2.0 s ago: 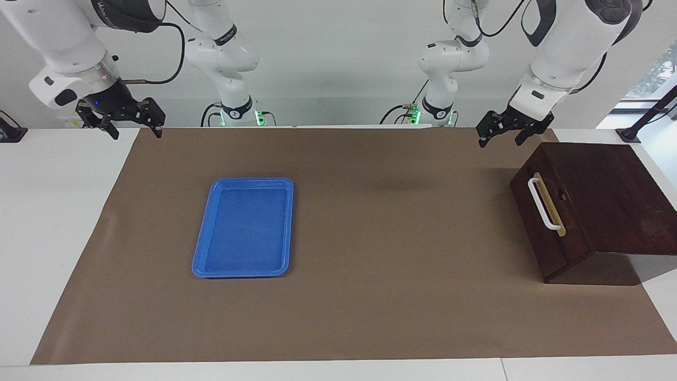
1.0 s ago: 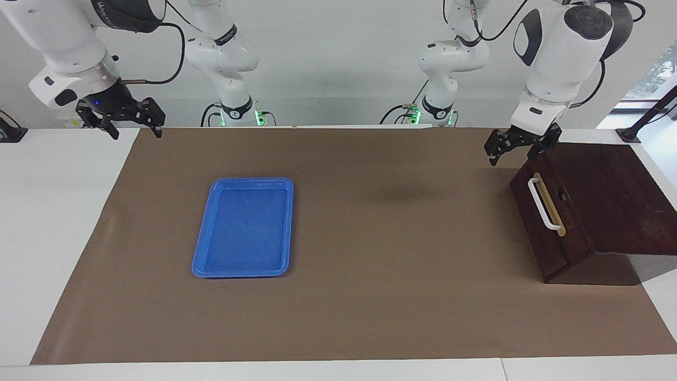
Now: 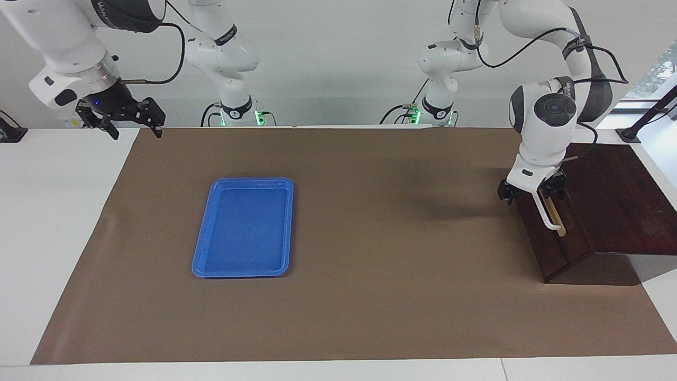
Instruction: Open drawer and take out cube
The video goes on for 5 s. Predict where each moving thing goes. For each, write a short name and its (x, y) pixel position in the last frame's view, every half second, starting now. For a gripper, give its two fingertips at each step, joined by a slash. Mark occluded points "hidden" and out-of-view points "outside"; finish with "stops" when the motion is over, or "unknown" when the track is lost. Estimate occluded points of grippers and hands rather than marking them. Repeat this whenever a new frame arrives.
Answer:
yellow cube: hidden hidden hidden (544, 204) (528, 204) stops
wooden drawer with white handle: (580, 208) (580, 208) (577, 208) (553, 208) (537, 208) stops
robot's left gripper: (512, 206)/(545, 200) (509, 210)/(542, 205) (504, 211)/(537, 207) (478, 211)/(511, 209) (462, 209)/(495, 209) (467, 198)/(503, 197) (495, 189)/(529, 180) (534, 198)/(539, 173) (542, 204)/(536, 176) (543, 213)/(532, 186) (540, 212)/(529, 186)

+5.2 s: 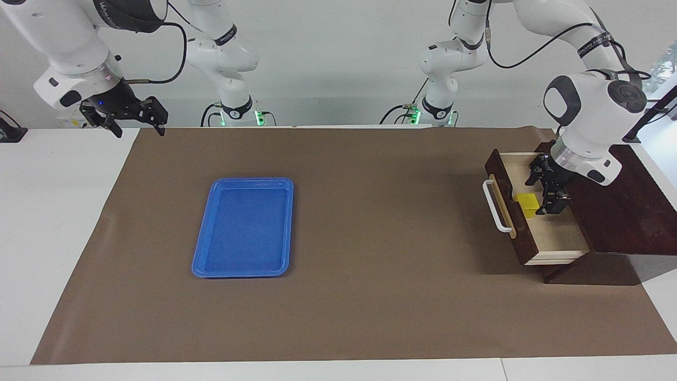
yellow cube: (528, 204) (528, 204) (527, 203) (526, 202) (530, 193) (507, 182) (449, 174) (405, 174) stops
robot's left gripper: (538, 212)/(528, 186) (539, 212)/(528, 187) (538, 212)/(528, 189) (536, 209)/(529, 194) (549, 193)/(542, 177) (482, 182)/(477, 166) (424, 181)/(420, 165) (418, 181)/(413, 165) stops
robot's right gripper: (121, 134)/(161, 133) (121, 134)/(161, 133) (121, 134)/(161, 133) (125, 135)/(163, 135) (156, 137)/(184, 145) (229, 154)/(243, 174) (310, 172)/(319, 197) (350, 188)/(357, 213) (376, 181)/(381, 208) (393, 174)/(400, 200) (398, 171)/(405, 197)

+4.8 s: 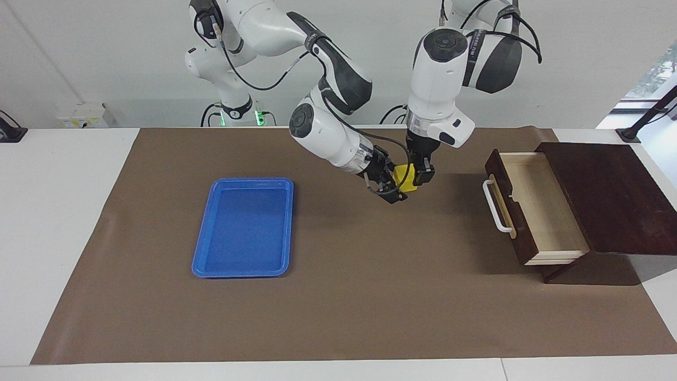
yellow cube: (405, 178) (405, 178) (405, 178) (404, 178) (399, 180) (361, 193) (294, 215) (257, 232) (258, 240) (265, 240) (268, 241)
wooden drawer with white handle: (537, 208) (537, 208) (537, 208) (537, 208) (537, 208) (537, 208) (537, 208) (549, 208) (566, 208) (578, 208) (580, 208)
robot's left gripper: (418, 184)/(413, 168) (418, 184)/(413, 169) (417, 184)/(412, 169) (416, 185)/(412, 169) (422, 190)/(417, 163) (458, 205)/(454, 179) (498, 210)/(495, 184) (524, 211)/(520, 186) (557, 209)/(553, 184) (552, 197)/(555, 172) (524, 160)/(550, 146)
robot's right gripper: (397, 171)/(405, 198) (400, 170)/(407, 196) (402, 177)/(407, 192) (401, 177)/(406, 193) (399, 179)/(404, 195) (353, 193)/(355, 211) (267, 221)/(265, 239) (256, 233)/(255, 250) (265, 237)/(265, 253) stops

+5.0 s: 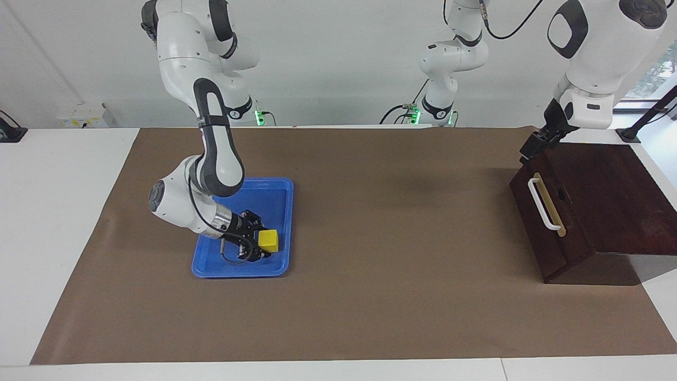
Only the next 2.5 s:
robot's left gripper: (522, 157)/(550, 145) (504, 149)/(535, 145) (497, 153)/(529, 150) (492, 154)/(526, 153) stops
robot's right gripper: (269, 233)/(269, 256) (264, 229)/(263, 256) (231, 204)/(237, 227) (161, 166)/(189, 174) (127, 131)/(167, 130) (129, 136)/(167, 135)

